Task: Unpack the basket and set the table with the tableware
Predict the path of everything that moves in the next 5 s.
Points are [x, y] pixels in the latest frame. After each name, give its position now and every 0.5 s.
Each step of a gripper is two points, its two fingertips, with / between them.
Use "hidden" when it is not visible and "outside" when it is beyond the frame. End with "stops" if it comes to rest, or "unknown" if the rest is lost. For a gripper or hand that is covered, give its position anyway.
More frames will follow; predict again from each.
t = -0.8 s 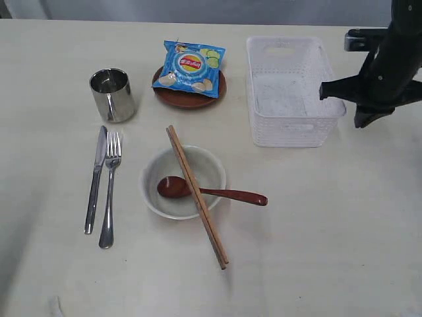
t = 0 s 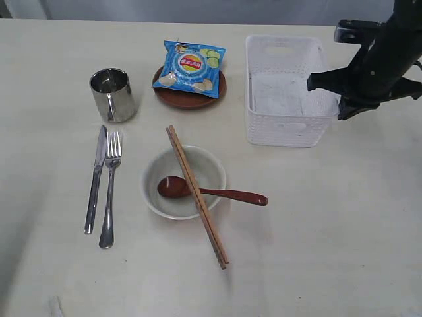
robot's right gripper: [342, 116]/[342, 116] outside outside outside outside outside outside outside outside stops

